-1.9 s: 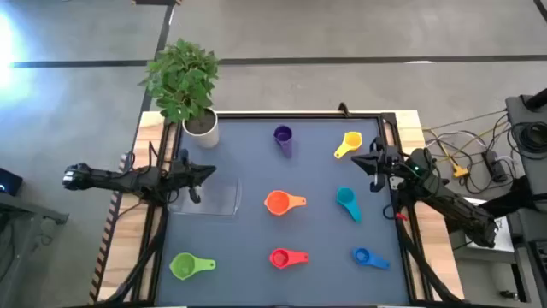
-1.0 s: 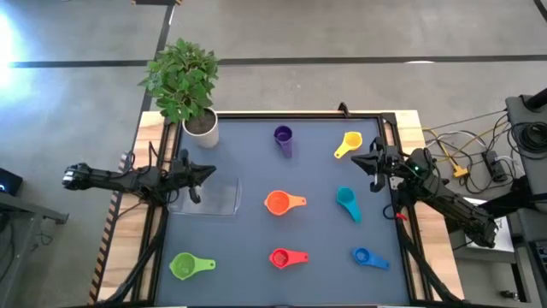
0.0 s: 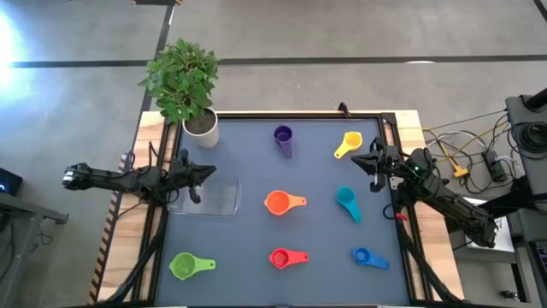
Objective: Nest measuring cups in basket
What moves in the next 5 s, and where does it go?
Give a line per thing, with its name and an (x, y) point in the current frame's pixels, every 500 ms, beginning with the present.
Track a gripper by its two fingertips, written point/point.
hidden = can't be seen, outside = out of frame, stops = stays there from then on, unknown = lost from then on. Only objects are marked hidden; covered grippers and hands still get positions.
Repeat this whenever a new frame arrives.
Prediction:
robot's left gripper: (216, 167)/(216, 167) (216, 167)/(216, 167) (216, 167)/(216, 167) (216, 172)/(216, 172) (222, 188)/(222, 188) (216, 234)/(216, 237) (198, 251)/(202, 267) (200, 253)/(202, 270) (203, 254)/(205, 271) (202, 257)/(203, 266) (204, 260)/(205, 268)

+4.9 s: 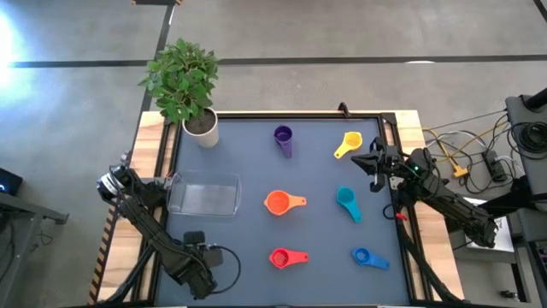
green measuring cup: hidden hidden (229, 242) (262, 211) (278, 198) (284, 198) stops
robot's left gripper: (204, 259)/(204, 267) (211, 256)/(212, 265) (248, 233)/(249, 241) (276, 203)/(276, 211) (291, 193)/(291, 201) (295, 195)/(294, 203) (300, 193)/(299, 203) (302, 171)/(303, 184) (296, 151)/(300, 161) (281, 137)/(285, 147) (275, 133)/(276, 143)

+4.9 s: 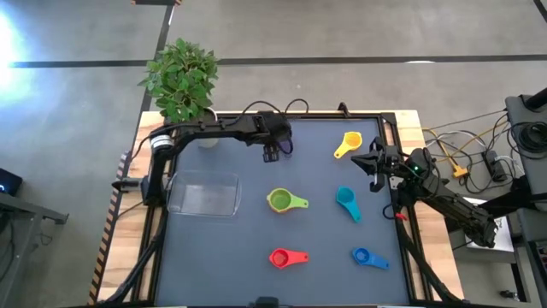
purple measuring cup: (284, 140) hidden hidden hidden hidden (282, 180) (284, 186) (285, 192) (285, 195) stops
robot's left gripper: (275, 133)/(276, 144) (277, 134)/(277, 143) (279, 137)/(279, 138) (284, 151)/(284, 151) (285, 183)/(285, 183) (281, 190)/(281, 190) (283, 200)/(283, 200) (283, 202)/(284, 204) (281, 197)/(286, 206) (274, 196)/(279, 205) (270, 192)/(275, 198)

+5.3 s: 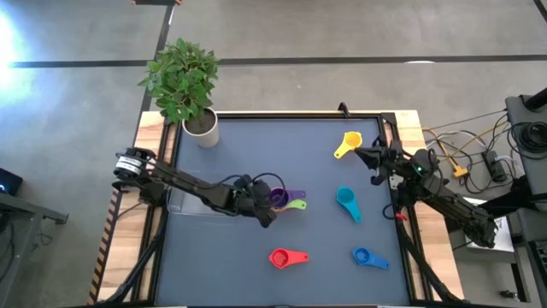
yellow measuring cup: (350, 144) (350, 144) (350, 144) (350, 144) (348, 143) (343, 138) (336, 136) (323, 146) (310, 157) stops
robot's left gripper: (268, 193)/(272, 199) (267, 181)/(272, 187) (270, 183)/(273, 190) (272, 186)/(275, 193) (271, 186)/(274, 193) (272, 187)/(274, 194) (272, 187)/(274, 194) (276, 186)/(279, 193) (283, 169)/(290, 184) (288, 168)/(294, 179) (296, 172)/(296, 173)
robot's right gripper: (352, 150)/(352, 150) (357, 142)/(357, 142) (350, 151)/(352, 148) (347, 156)/(351, 148) (351, 150)/(354, 142) (347, 153)/(348, 149) (335, 146)/(335, 146) (321, 154)/(321, 154) (310, 160)/(310, 160) stops

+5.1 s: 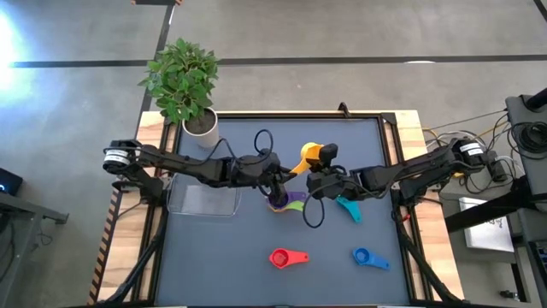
yellow measuring cup: (308, 157) (302, 145) (298, 145) (309, 155) (312, 162) (307, 174) (291, 187) (282, 187) (283, 187) (284, 192) (285, 197)
robot's left gripper: (296, 172)/(296, 172) (294, 164)/(294, 164) (294, 166)/(294, 166) (305, 178)/(305, 178) (307, 181)/(307, 181) (291, 178)/(293, 183) (277, 168)/(281, 178) (273, 169)/(276, 175) (278, 174)/(278, 174) (279, 186)/(279, 186) (277, 192)/(277, 192)
robot's right gripper: (306, 160)/(306, 160) (318, 161)/(322, 151) (326, 172)/(326, 161) (309, 175)/(309, 165) (305, 172)/(305, 171) (305, 190)/(305, 190) (288, 197)/(288, 197) (281, 198)/(281, 198) (297, 190)/(297, 184) (325, 173)/(328, 162) (336, 176)/(338, 166)

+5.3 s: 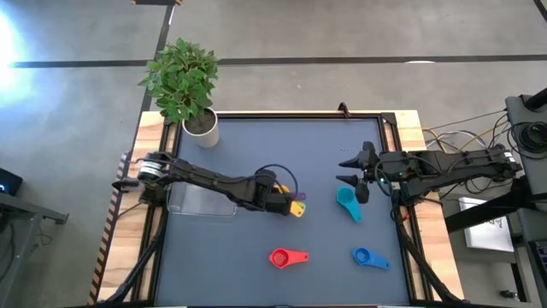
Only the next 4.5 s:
robot's left gripper: (272, 190)/(273, 190) (267, 190)/(272, 191) (264, 177)/(277, 183) (274, 182)/(279, 186) (278, 183)/(278, 183) (280, 185)/(280, 185) (282, 186)/(282, 186) (281, 184)/(281, 185) (277, 185)/(282, 193) (273, 185)/(279, 195)
robot's right gripper: (337, 176)/(340, 165) (337, 176)/(339, 166) (335, 177)/(337, 166) (323, 178)/(325, 166) (321, 176)/(323, 164) (320, 175)/(322, 164) (323, 178)/(325, 167) (346, 189)/(351, 180) (348, 198)/(354, 190) (348, 205)/(359, 192)

